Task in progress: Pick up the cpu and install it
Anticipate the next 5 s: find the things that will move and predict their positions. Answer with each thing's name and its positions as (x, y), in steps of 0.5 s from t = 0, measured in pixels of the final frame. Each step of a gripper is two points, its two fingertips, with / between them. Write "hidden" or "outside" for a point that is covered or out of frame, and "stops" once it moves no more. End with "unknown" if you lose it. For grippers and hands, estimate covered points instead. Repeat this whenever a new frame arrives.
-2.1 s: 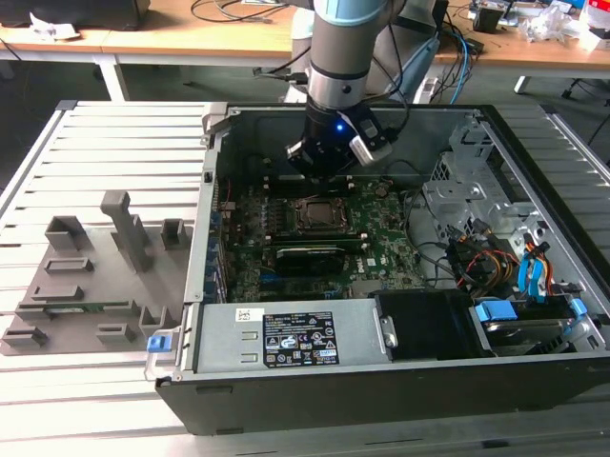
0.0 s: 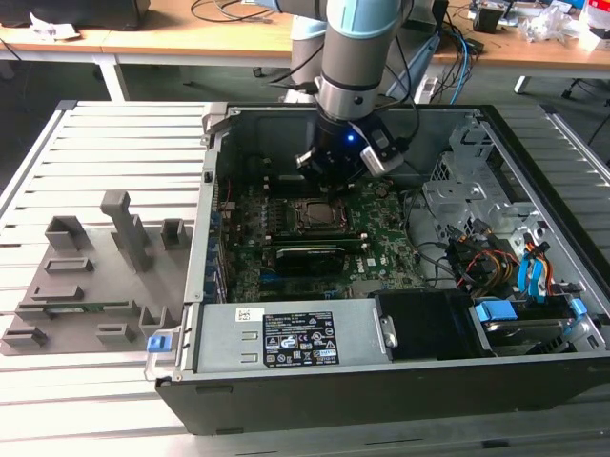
gripper: (329, 204)/(329, 204) (330, 209)/(330, 210) (331, 216)/(331, 216) (333, 212)/(332, 212) (334, 204)/(334, 204) (334, 201)/(334, 201) (334, 201)/(334, 201) (334, 201)/(334, 201) (335, 202)/(335, 202) (337, 211)/(336, 211) (338, 218)/(338, 218)

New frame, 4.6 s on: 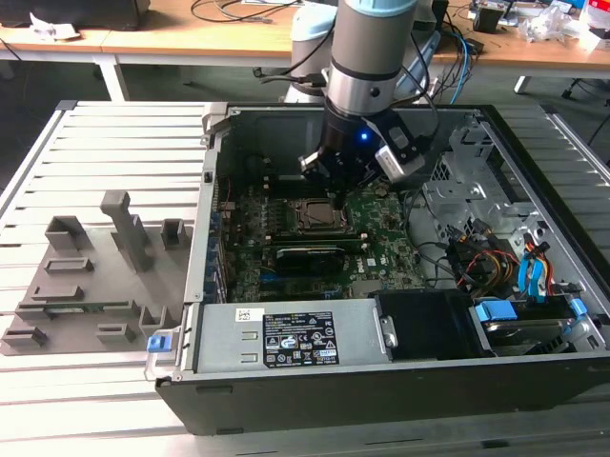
gripper: (337, 212)/(337, 212) (338, 219)/(338, 219) (338, 225)/(337, 225) (323, 224)/(323, 224) (310, 227)/(309, 227) (301, 234)/(301, 234) (295, 237)/(294, 237) stops

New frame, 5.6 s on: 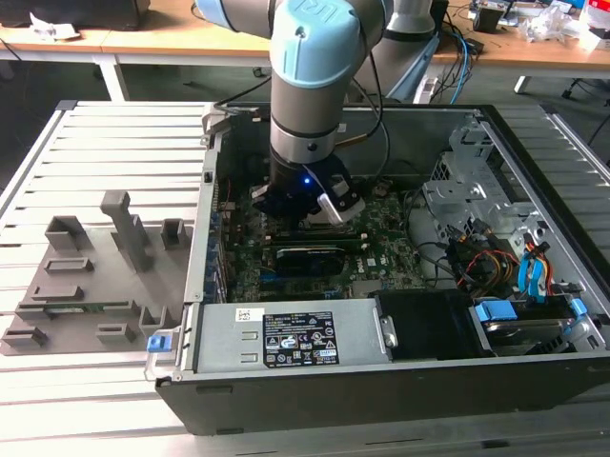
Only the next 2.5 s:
gripper: (295, 230)/(295, 230) (308, 230)/(307, 230) (319, 226)/(319, 226) (322, 218)/(321, 218) (324, 197)/(323, 197) (325, 184)/(325, 184)

